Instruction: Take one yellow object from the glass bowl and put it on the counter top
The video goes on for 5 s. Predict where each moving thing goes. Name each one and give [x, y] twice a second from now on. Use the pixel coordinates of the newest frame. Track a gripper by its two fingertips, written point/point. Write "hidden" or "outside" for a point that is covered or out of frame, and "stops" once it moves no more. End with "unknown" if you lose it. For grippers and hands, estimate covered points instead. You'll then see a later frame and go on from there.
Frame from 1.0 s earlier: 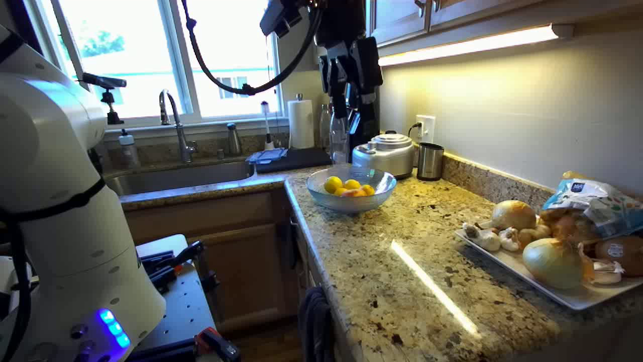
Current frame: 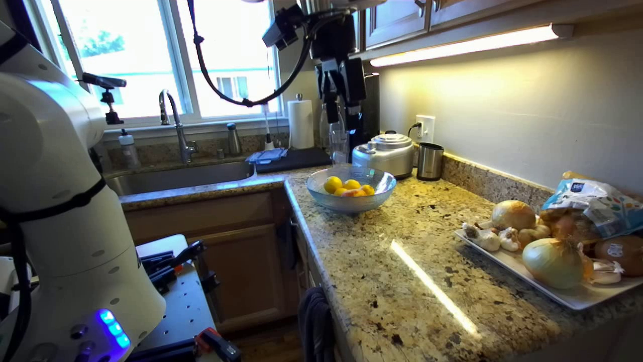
gripper: [356, 128]/[336, 122] [343, 149]/[330, 141] [349, 153]/[333, 147] [346, 154]/[331, 147] [331, 165]/[329, 153] [329, 170]/[333, 156] [330, 170]/[334, 157] [329, 180]/[333, 167] [327, 190]/[331, 177] [331, 191]/[334, 178] [333, 189]/[338, 176]

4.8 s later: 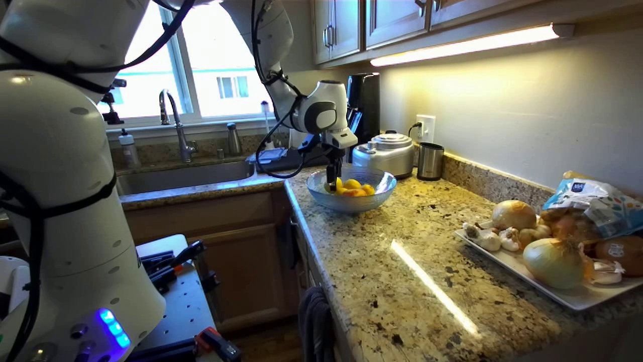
yellow lemon: [334, 185] [334, 185] [334, 185] [334, 179] [341, 165] [365, 162] [376, 185] [381, 212] [381, 233] [387, 242] [389, 239]
gripper: [334, 189]/[338, 176] [330, 190]/[335, 178] [332, 190]/[335, 181] [332, 186]/[335, 178] [338, 169]/[342, 160] [362, 166]/[368, 157] [377, 184]/[387, 174] [375, 218]/[388, 208] [372, 240]/[387, 230] [381, 247]/[397, 236] [380, 242]/[402, 227]

